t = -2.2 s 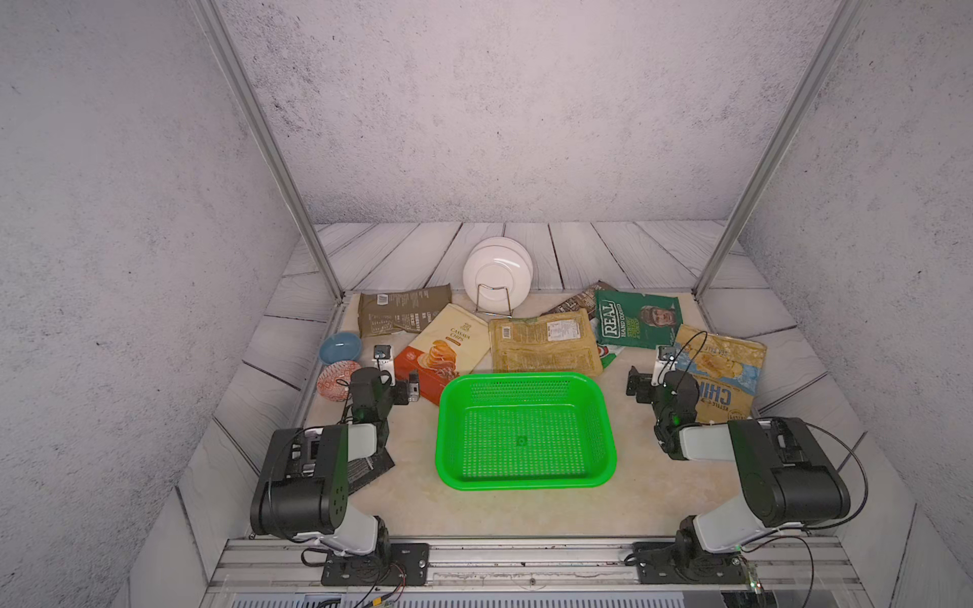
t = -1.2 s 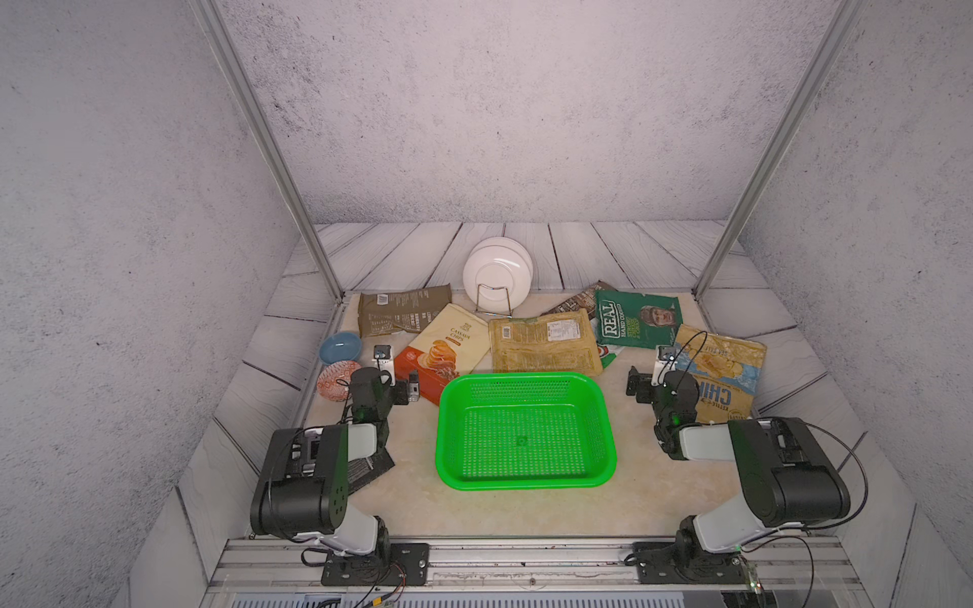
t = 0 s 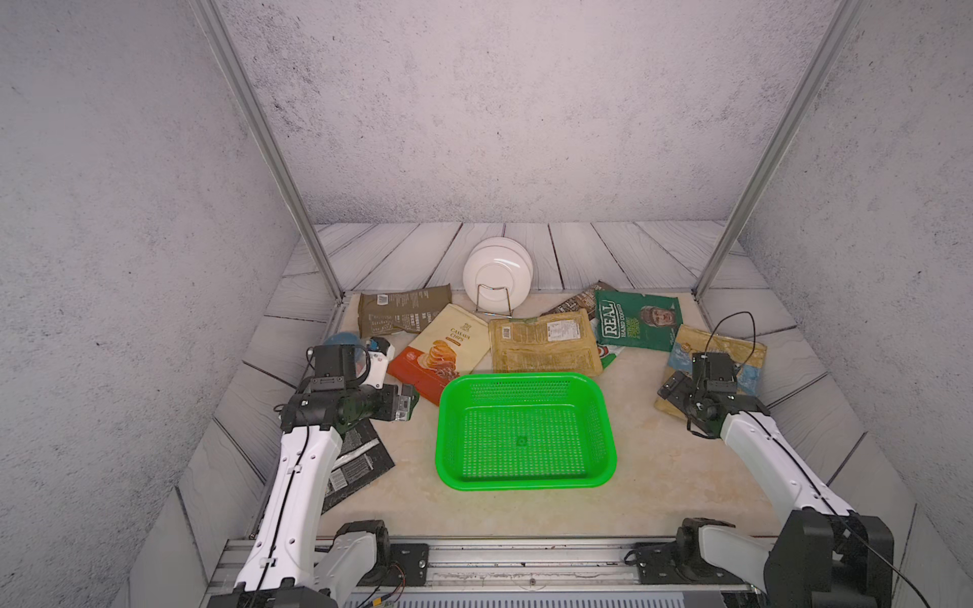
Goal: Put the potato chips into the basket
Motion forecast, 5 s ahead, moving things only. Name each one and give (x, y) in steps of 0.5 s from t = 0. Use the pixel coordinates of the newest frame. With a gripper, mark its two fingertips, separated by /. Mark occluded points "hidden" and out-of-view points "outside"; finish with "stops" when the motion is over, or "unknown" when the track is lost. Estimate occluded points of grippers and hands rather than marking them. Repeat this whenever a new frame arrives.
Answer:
yellow and blue chips bag: (710, 375) (710, 375) (710, 375) (710, 375) (709, 377) (708, 380) (702, 377) (695, 369) (615, 359) (536, 392) (509, 420)
robot's right gripper: (671, 389)/(705, 417) (682, 412)/(696, 447) (695, 411)/(701, 449) (698, 412)/(699, 449) (689, 386)/(688, 410) (691, 418)/(691, 420) (708, 397)/(709, 398) (707, 367)/(708, 368) (634, 342)/(635, 342) (561, 387)/(561, 387) (540, 409)/(540, 408)

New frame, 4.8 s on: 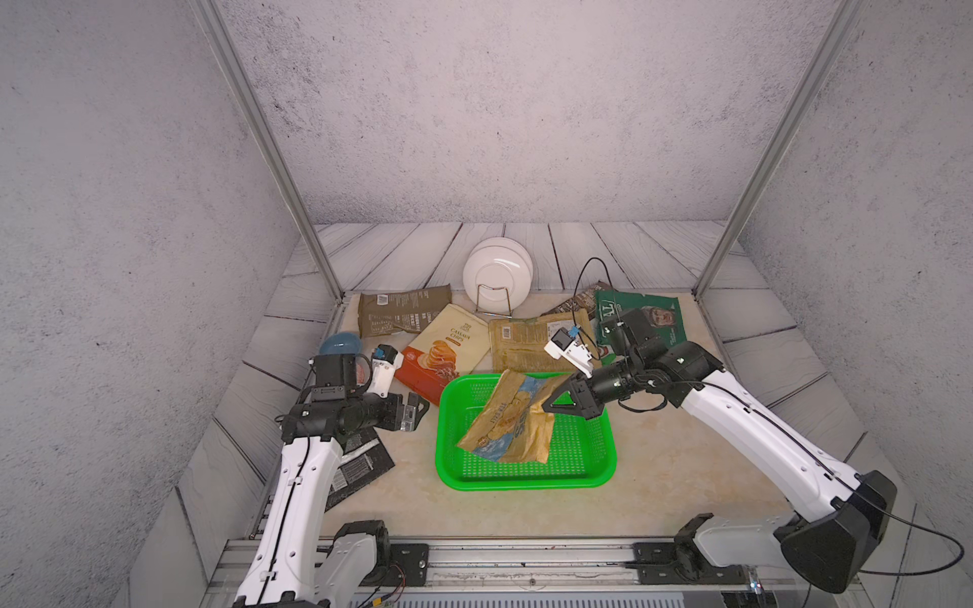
yellow and blue chips bag: (514, 418) (502, 423) (508, 436) (515, 441) (523, 447) (528, 450) (528, 450) (527, 450) (524, 448) (520, 441) (512, 433)
robot's right gripper: (544, 407)/(544, 407) (531, 415)/(531, 414) (532, 429)/(532, 429) (519, 422)/(519, 418) (537, 413)/(554, 398) (567, 410)/(593, 412) (574, 434)/(599, 446) (568, 434)/(593, 447) (572, 433)/(578, 435) (555, 414)/(556, 414) (526, 403)/(527, 402)

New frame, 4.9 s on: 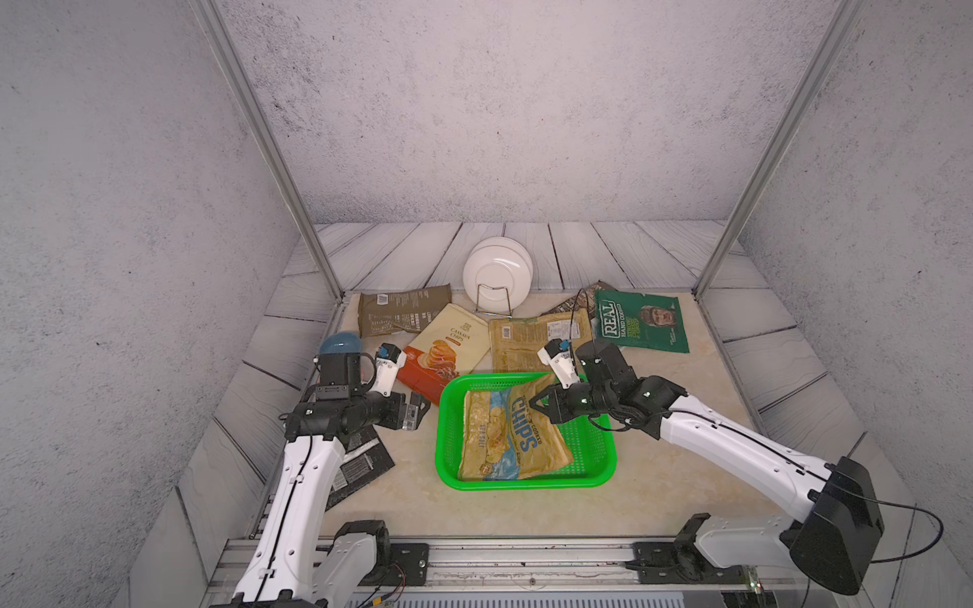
tan chips bag with white label: (544, 345) (544, 345) (544, 345) (544, 345) (544, 345) (544, 345) (544, 345) (544, 345) (544, 346) (556, 339) (574, 330)
robot's right gripper: (530, 405)/(531, 404) (524, 410)/(525, 410) (545, 412)/(566, 405) (555, 407)/(578, 403) (590, 368)/(613, 372) (604, 337)/(627, 340) (586, 329)/(605, 334) (572, 332)/(587, 338) (576, 333)/(576, 333) (587, 318)/(588, 318) (599, 299)/(600, 299)

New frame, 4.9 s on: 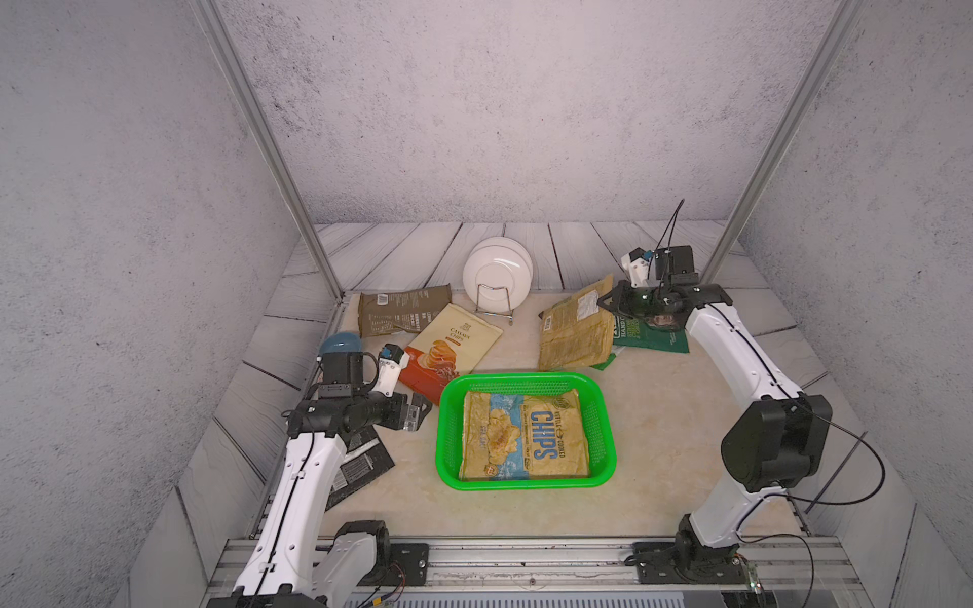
tan chips bag with white label: (578, 325) (561, 348) (545, 371) (497, 395) (472, 399) (467, 401) (478, 404) (507, 408) (523, 421) (534, 426) (534, 426)
robot's right gripper: (597, 302)/(598, 303) (604, 291)/(605, 291) (555, 333)/(556, 333) (486, 367)/(487, 366) (455, 372)/(456, 372) (456, 373)/(457, 373) (478, 384)/(479, 384) (536, 384)/(537, 384) (566, 404)/(567, 404) (578, 408)/(600, 407) (546, 397)/(570, 394)

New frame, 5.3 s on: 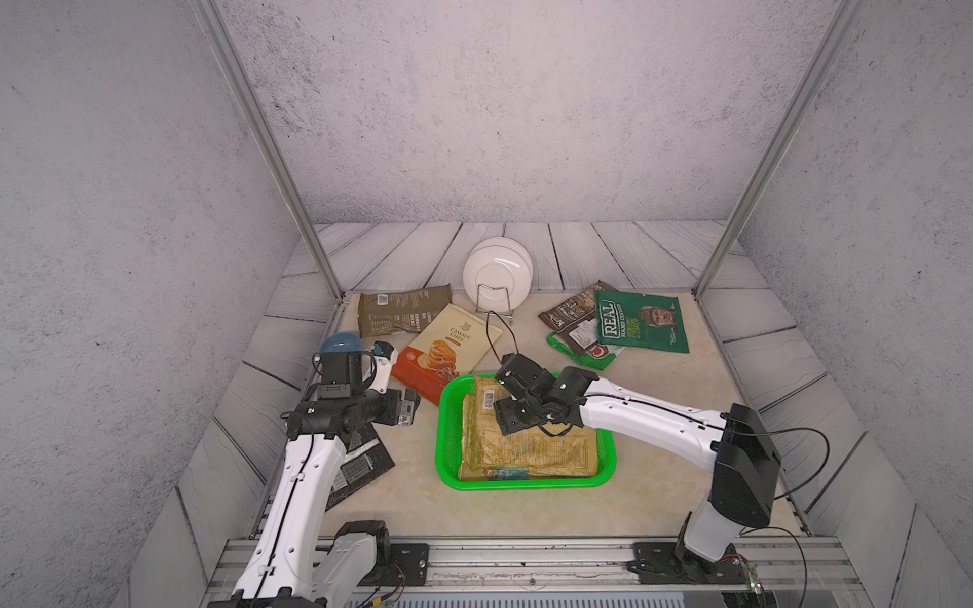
robot's right gripper: (498, 418)/(525, 409) (474, 423)/(501, 415) (475, 426)/(501, 417) (474, 426)/(497, 418) (480, 427)/(490, 423) (472, 439)/(491, 432) (500, 393)/(525, 388) (593, 339)/(619, 342) (592, 320)/(615, 321) (593, 330)/(614, 329) (606, 332)/(611, 332)

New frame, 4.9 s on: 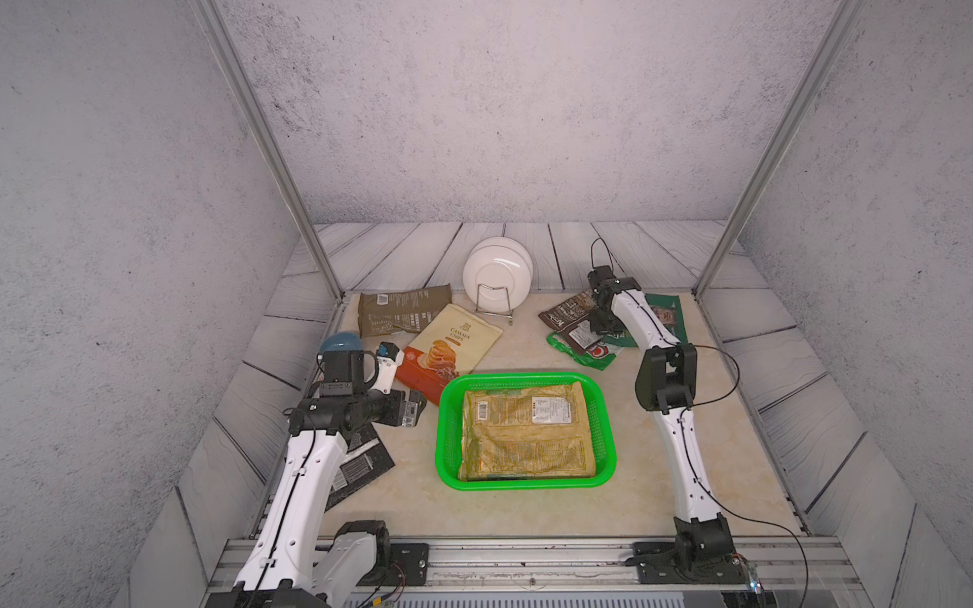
dark green REAL chips bag: (643, 319) (640, 320) (627, 326) (614, 341) (566, 371) (542, 383) (547, 395) (534, 416) (528, 424) (525, 432) (528, 434)
robot's right gripper: (604, 332)/(612, 332) (611, 334)/(615, 334) (626, 323)/(630, 323) (621, 338)/(626, 338) (583, 380)/(589, 379) (556, 393)/(561, 393) (556, 405)/(561, 405) (537, 427)/(542, 427) (524, 427)/(532, 428) (501, 427)/(532, 424) (480, 458)/(504, 451)

